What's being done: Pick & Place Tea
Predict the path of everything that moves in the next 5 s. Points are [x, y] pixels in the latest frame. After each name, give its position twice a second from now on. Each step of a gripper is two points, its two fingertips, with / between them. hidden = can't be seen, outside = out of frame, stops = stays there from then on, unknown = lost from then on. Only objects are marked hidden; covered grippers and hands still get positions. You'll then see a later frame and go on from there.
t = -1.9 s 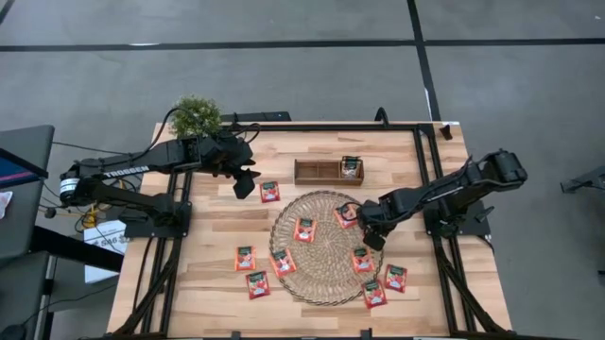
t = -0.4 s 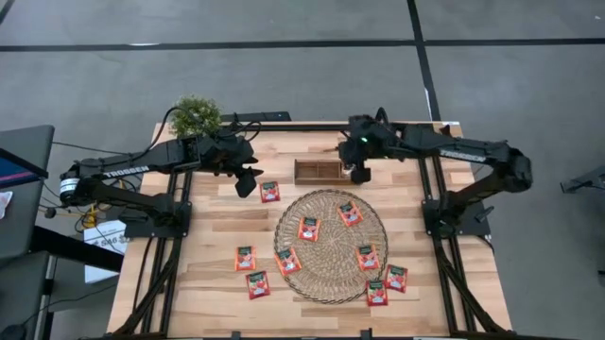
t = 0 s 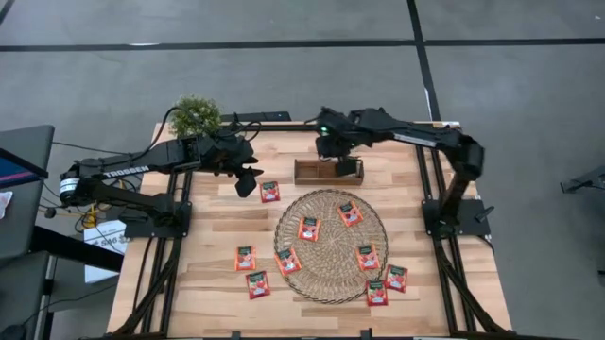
red tea bag: [330, 161] [320, 167] [320, 169] [318, 169] [321, 170] [326, 171] [327, 170] [327, 170] hidden hidden hidden
robot's right gripper: [330, 150]/[330, 150] [329, 161]/[329, 161] [331, 161]/[331, 161] [331, 161]/[331, 161] [331, 164]/[331, 162] [331, 165]/[331, 160] [338, 181]/[337, 177] [327, 187]/[326, 183] [328, 192]/[327, 188] [326, 183]/[325, 180] [326, 192]/[325, 188]

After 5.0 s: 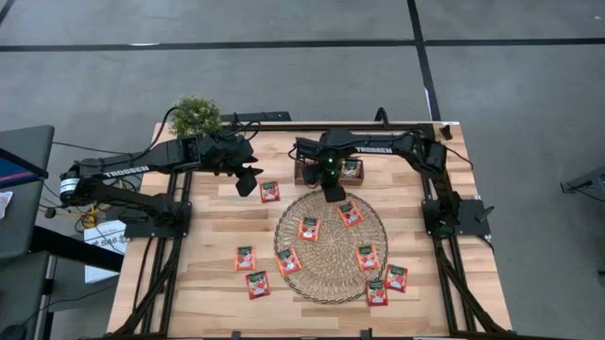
robot's left gripper: [258, 160]/[263, 169] [258, 159]/[263, 169] [258, 159]/[263, 169] [260, 157]/[265, 167] [260, 157]/[265, 167] [262, 158]/[266, 167] [268, 166]/[273, 175] stops
robot's right gripper: [326, 192]/[325, 188] [329, 184]/[328, 181] [328, 174]/[327, 170] [326, 151]/[326, 147] [331, 142]/[331, 138] [358, 150]/[359, 146] [393, 193]/[394, 189] [399, 247]/[400, 243] [404, 268]/[405, 264] [398, 272]/[398, 267] [401, 274]/[401, 270]

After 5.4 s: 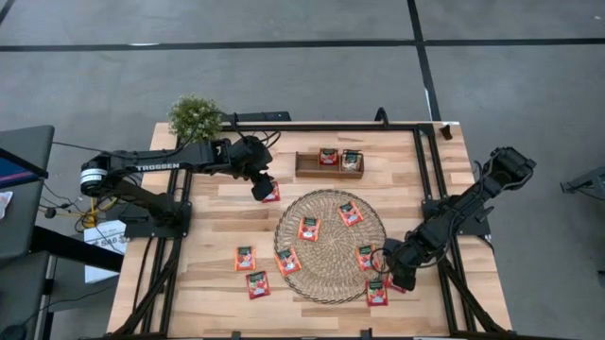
red tea bag: [398, 280] [400, 275] [402, 269] [405, 263] [407, 255] [392, 237] [365, 201] [344, 170] [326, 157] stops
robot's left gripper: [269, 168]/[274, 177] [270, 168]/[275, 177] [270, 167]/[275, 177] [272, 167]/[276, 176] [273, 166]/[277, 175] [270, 168]/[274, 177] [261, 171]/[265, 180] [259, 170]/[263, 180] [246, 168]/[251, 177] [247, 158]/[253, 166] [237, 158]/[240, 166]
robot's right gripper: [402, 269]/[403, 265] [404, 264]/[405, 263] [410, 255]/[410, 255] [413, 254]/[413, 254] [418, 251]/[418, 251] [407, 237]/[407, 237] [372, 196]/[372, 196] [346, 158]/[346, 158] [333, 149]/[333, 149] [335, 148]/[335, 148] [334, 153]/[334, 153]

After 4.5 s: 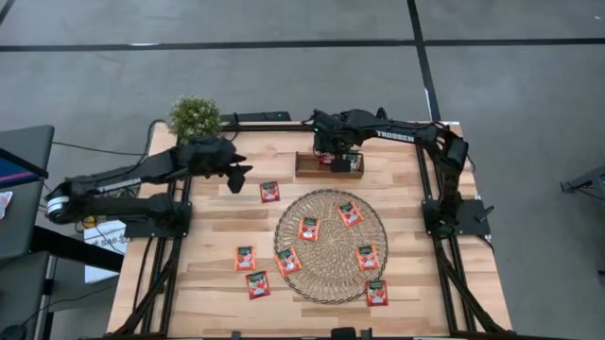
robot's left gripper: [247, 158]/[253, 166] [237, 158]/[240, 166] [234, 164]/[237, 172] [235, 167]/[238, 175] [235, 169]/[238, 176] [236, 172]/[238, 180] [237, 176]/[238, 184] stops
robot's right gripper: [335, 148]/[335, 148] [334, 153]/[334, 153] [334, 154]/[334, 153] [339, 159]/[340, 152] [369, 215]/[369, 207] [381, 269]/[381, 261] [380, 279]/[381, 272] [383, 285]/[383, 278] stops

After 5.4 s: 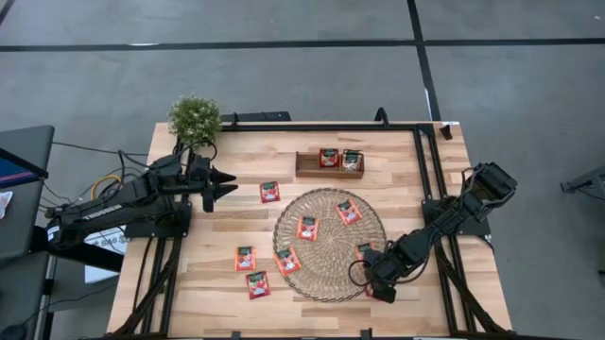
red tea bag: [376, 288] [373, 270] [370, 252] [362, 227] [349, 197] [336, 167] [329, 150] [327, 153] [327, 157] stops
robot's right gripper: [385, 282]/[385, 282] [390, 286]/[390, 286] [390, 269]/[390, 269] [372, 216]/[372, 216] [367, 174]/[367, 174] [351, 151]/[351, 151] [340, 150]/[340, 150] [339, 151]/[339, 151] [340, 156]/[340, 156] stops

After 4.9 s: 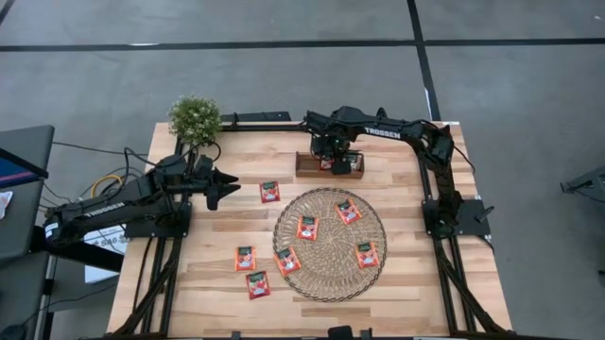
red tea bag: [269, 192] [269, 192] [269, 192] [269, 192] [269, 192] [269, 192] [269, 192] [269, 192] [269, 192] [269, 189] [280, 179]
robot's left gripper: [239, 178]/[241, 185] [239, 178]/[241, 185] [239, 178]/[241, 185] [242, 175]/[244, 181] [263, 173]/[266, 179] [271, 173]/[276, 181] [266, 176]/[271, 183] [266, 179]/[271, 187] [267, 179]/[271, 186] [267, 184]/[270, 190] [267, 184]/[267, 184]
robot's right gripper: [336, 155]/[336, 155] [339, 157]/[339, 151] [345, 166]/[344, 158] [362, 177]/[364, 171] [373, 189]/[375, 185] [378, 187]/[379, 183] stops

